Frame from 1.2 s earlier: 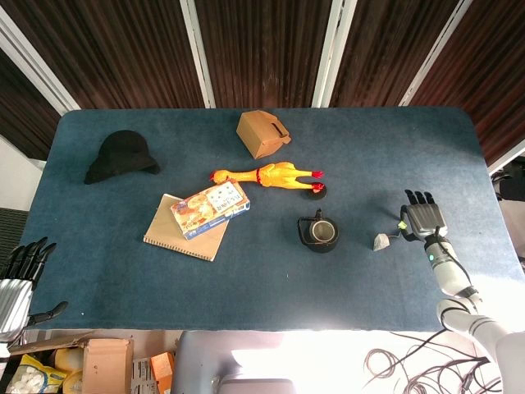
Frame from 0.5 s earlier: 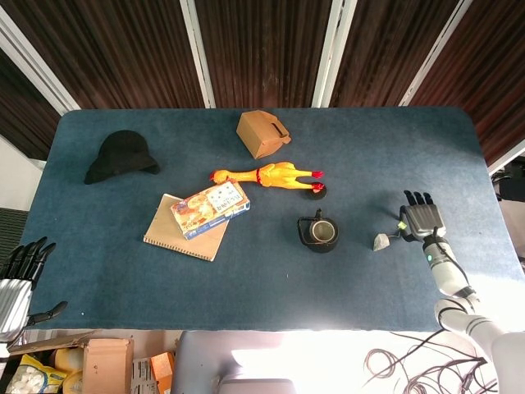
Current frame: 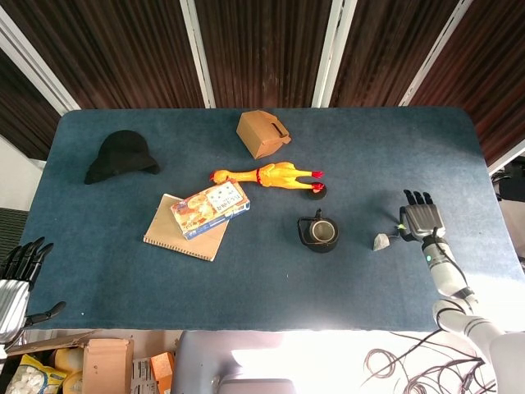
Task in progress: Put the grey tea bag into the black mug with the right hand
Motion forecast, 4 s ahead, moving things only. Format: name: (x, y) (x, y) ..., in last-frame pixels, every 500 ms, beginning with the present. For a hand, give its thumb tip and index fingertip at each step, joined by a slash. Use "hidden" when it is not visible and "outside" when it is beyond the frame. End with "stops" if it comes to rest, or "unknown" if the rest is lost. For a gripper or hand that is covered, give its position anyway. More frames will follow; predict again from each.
grey tea bag: (381, 241) (381, 241) (379, 238) (326, 217) (327, 218) (324, 226) (322, 231) stops
left robot hand: (65, 303)/(53, 244) (64, 304)/(52, 244) (65, 304)/(54, 245) (62, 304)/(48, 243) (59, 304)/(44, 244) (56, 304)/(41, 244) (55, 305)/(39, 245) (57, 305)/(42, 245) (59, 305)/(44, 245)
right robot hand: (399, 229)/(402, 224) (394, 221)/(395, 217) (379, 213)/(380, 208) (354, 201)/(354, 196) (338, 204)/(338, 198) (338, 215)/(338, 209) (345, 229)/(343, 220) (374, 258)/(367, 233) (404, 286)/(397, 244)

